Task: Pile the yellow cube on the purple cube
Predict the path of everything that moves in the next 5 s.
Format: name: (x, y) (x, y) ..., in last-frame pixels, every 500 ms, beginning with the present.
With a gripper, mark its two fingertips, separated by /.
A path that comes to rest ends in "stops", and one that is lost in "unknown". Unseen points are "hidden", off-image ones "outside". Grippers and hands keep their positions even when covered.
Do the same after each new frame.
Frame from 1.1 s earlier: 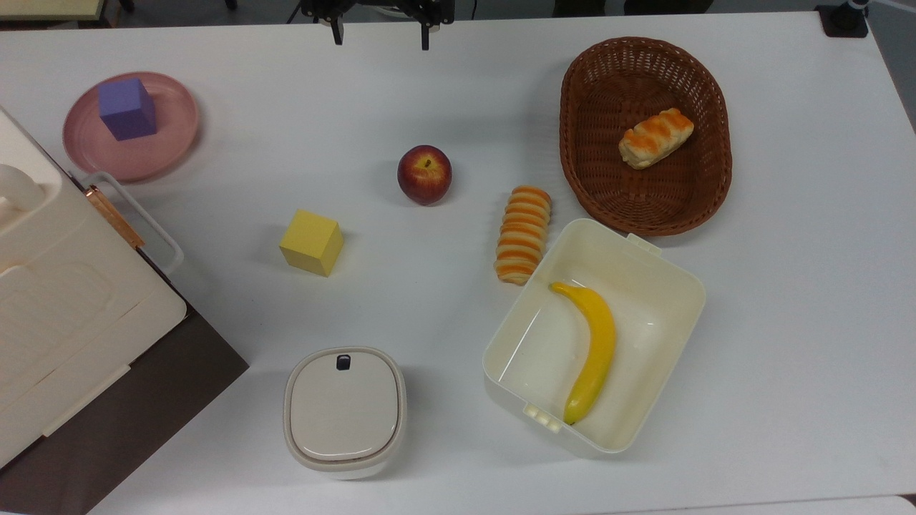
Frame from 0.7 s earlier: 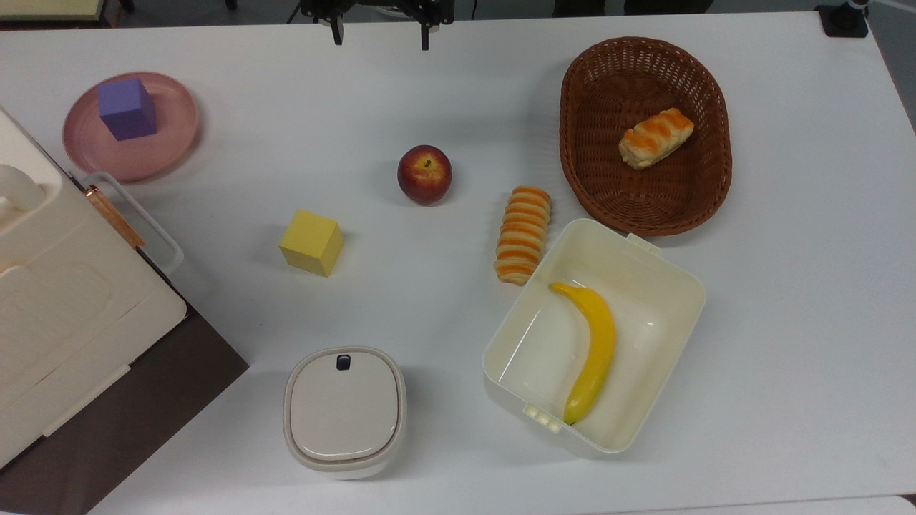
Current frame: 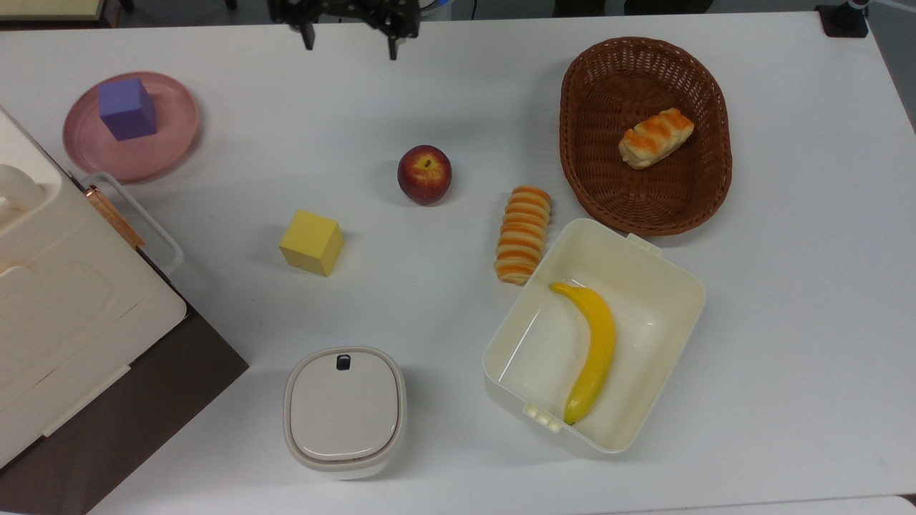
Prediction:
yellow cube: (311, 243) (311, 243) (311, 243) (311, 243) (311, 243) (311, 243) (304, 241) (250, 204) (141, 121) (96, 83) (99, 81)
gripper: (315, 44)/(391, 53) (316, 64)/(390, 73) (311, 64)/(385, 73) (308, 99)/(382, 108) (311, 189)/(378, 198) (273, 226)/(336, 238) (289, 240)/(328, 248) (240, 206)/(280, 211) (120, 117)/(160, 118) (79, 83)/(118, 79) (73, 81)/(124, 74)

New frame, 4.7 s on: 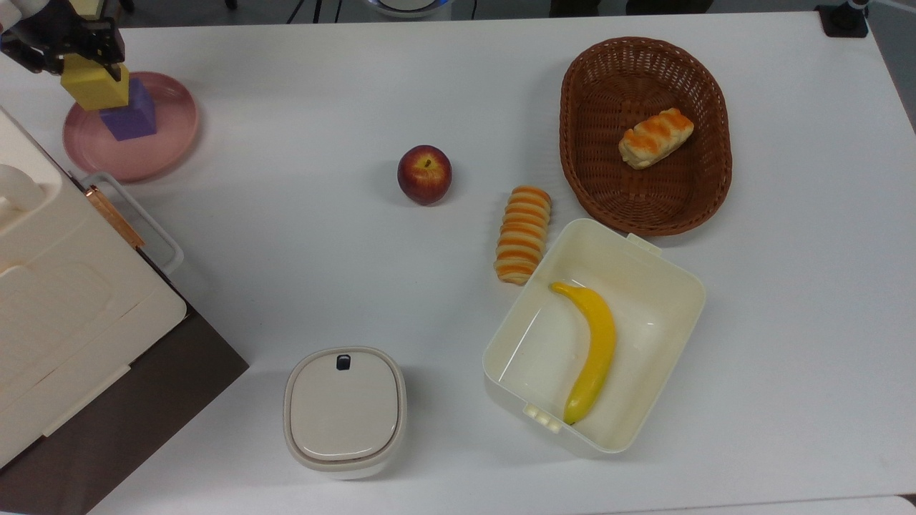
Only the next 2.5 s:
gripper: (79, 81)/(117, 77) (66, 78)/(129, 70) (54, 59)/(122, 50) (131, 86)/(205, 84) (222, 75)/(301, 81) (264, 62)/(345, 67)

